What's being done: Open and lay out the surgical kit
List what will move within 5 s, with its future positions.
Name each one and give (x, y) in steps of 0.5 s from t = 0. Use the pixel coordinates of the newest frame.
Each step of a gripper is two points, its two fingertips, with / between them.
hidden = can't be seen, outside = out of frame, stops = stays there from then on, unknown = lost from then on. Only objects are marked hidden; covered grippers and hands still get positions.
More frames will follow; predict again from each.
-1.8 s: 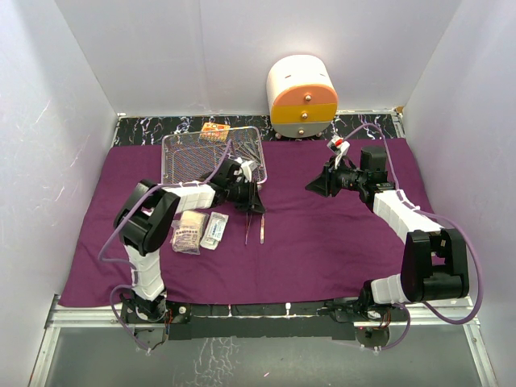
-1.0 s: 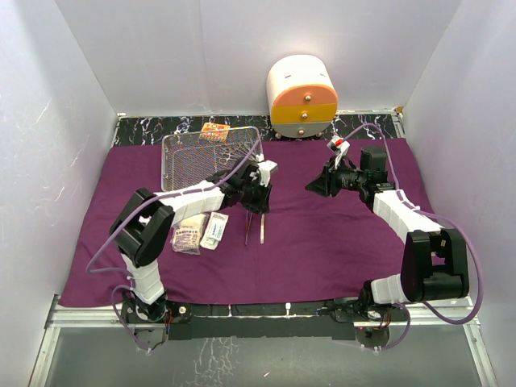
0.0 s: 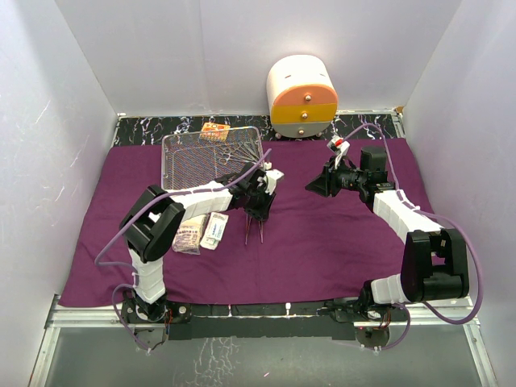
robot's left gripper: (265, 216)/(268, 218) (267, 213)/(270, 215) (251, 191)/(256, 195) (235, 224)/(238, 230) (241, 229)/(243, 236) (242, 232)/(244, 238) (244, 234)/(246, 240) (245, 235)/(247, 240) (246, 236)/(248, 241) (245, 236)/(247, 242) (227, 217)/(231, 225)
robot's right gripper: (306, 186)/(308, 183) (306, 186)/(308, 183) (311, 181)/(315, 178) (312, 182)/(316, 179) (312, 182)/(316, 179) (312, 182)/(316, 179) (312, 183)/(316, 180) (313, 183)/(316, 180) (312, 183)/(316, 180) (312, 183)/(316, 180) (323, 189)/(327, 185)

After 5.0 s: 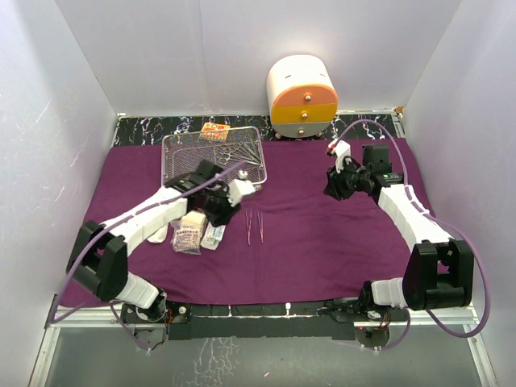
robot's left gripper: (225, 215)/(229, 223) (147, 194)/(160, 199) (113, 242)/(127, 241) (109, 260)/(123, 261) (106, 262)/(120, 264) (105, 222)/(122, 224) (167, 158)/(186, 165) (214, 152)/(231, 163) (238, 154)/(250, 166) (242, 168)/(248, 175) (243, 171)/(246, 174)
robot's right gripper: (324, 191)/(328, 187) (329, 233)/(332, 229) (328, 248)/(330, 243) (329, 251)/(331, 247) (333, 258)/(334, 254) (321, 235)/(324, 227) (308, 194)/(324, 178) (318, 184)/(339, 170) (319, 191)/(335, 180) (318, 194)/(333, 183) (317, 194)/(332, 183)

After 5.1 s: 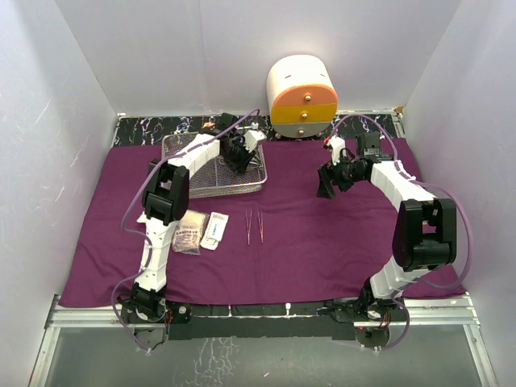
bent-tip metal tweezers: (249, 170) (249, 169) (245, 167) (241, 165) hidden hidden hidden hidden hidden (284, 174) (286, 168)
robot's left gripper: (243, 171)/(245, 174) (242, 172)/(243, 173) (237, 172)/(238, 173) (231, 162)/(232, 163) (256, 169)/(255, 171) (270, 181)/(269, 183) (270, 183)/(269, 184) (273, 185)/(272, 187) (278, 174)/(273, 185) (258, 145)/(271, 166) (266, 164)/(278, 167)
robot's right gripper: (318, 195)/(332, 184) (317, 194)/(332, 183) (317, 195)/(332, 184) (313, 185)/(325, 175) (293, 179)/(301, 172) (284, 193)/(287, 191) (281, 198)/(282, 197) (280, 199)/(280, 199) (283, 198)/(283, 197) (286, 185)/(287, 184) (287, 177)/(288, 176)

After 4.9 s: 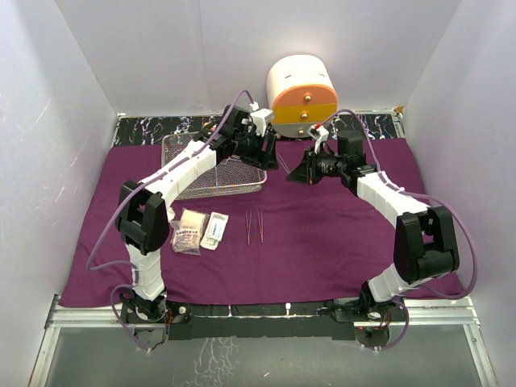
bent-tip metal tweezers: (285, 168) (286, 169) (285, 170) (283, 171) (281, 172) (279, 174) (277, 177) (277, 180) (277, 194) (273, 225) (274, 227)
robot's left gripper: (264, 162)/(278, 167) (271, 166)/(279, 165) (278, 162)/(282, 161) (278, 162)/(282, 160) (274, 166)/(280, 163) (279, 174)/(285, 169) (281, 178)/(284, 176) (282, 178)/(283, 177) (279, 193)/(281, 192) (276, 225)/(278, 224) (278, 226)/(280, 226)
robot's right gripper: (287, 177)/(288, 177) (287, 179)/(288, 178) (286, 179)/(287, 178) (284, 180)/(285, 180) (282, 182)/(283, 182) (280, 183)/(281, 183) (278, 184)/(280, 183) (276, 185)/(280, 184) (282, 189)/(289, 186) (314, 188)/(321, 184) (318, 193)/(325, 190)

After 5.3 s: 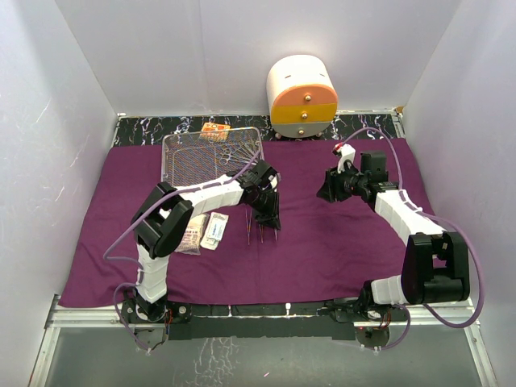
robot's left gripper: (278, 229)/(281, 228) (273, 229)/(276, 229) (272, 229)/(275, 229) (272, 229)/(277, 229) (274, 223)/(282, 223) (276, 215)/(282, 216) (274, 220)/(278, 221) (274, 222)/(277, 222) (275, 221)/(277, 222) stops

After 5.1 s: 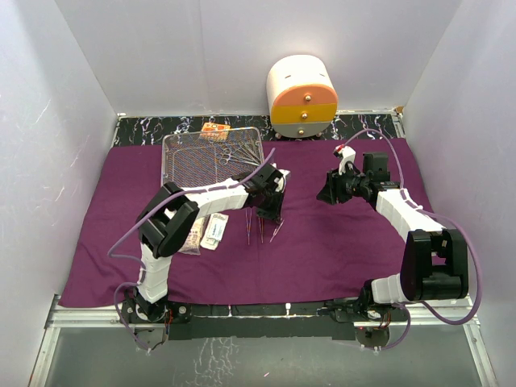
bent-tip metal tweezers: (277, 231) (277, 231) (277, 231) (276, 232) (282, 222) (282, 200) (275, 174) (271, 161) (270, 178) (270, 195) (269, 212)
robot's left gripper: (279, 222)/(281, 222) (282, 218)/(284, 218) (277, 228)/(281, 230) (278, 230)/(280, 230) (282, 228)/(283, 229) (279, 182)/(280, 182) (272, 162)/(272, 162) (271, 157)/(272, 157) (271, 158)/(271, 158) (257, 155)/(260, 155) (231, 132)/(240, 137)
robot's right gripper: (318, 196)/(324, 193) (317, 196)/(324, 193) (317, 196)/(324, 193) (317, 196)/(324, 193) (317, 196)/(323, 193) (308, 183)/(314, 178) (278, 177)/(282, 173) (267, 174)/(269, 171) (265, 170)/(266, 169) (272, 175)/(273, 175) (269, 221)/(270, 221)

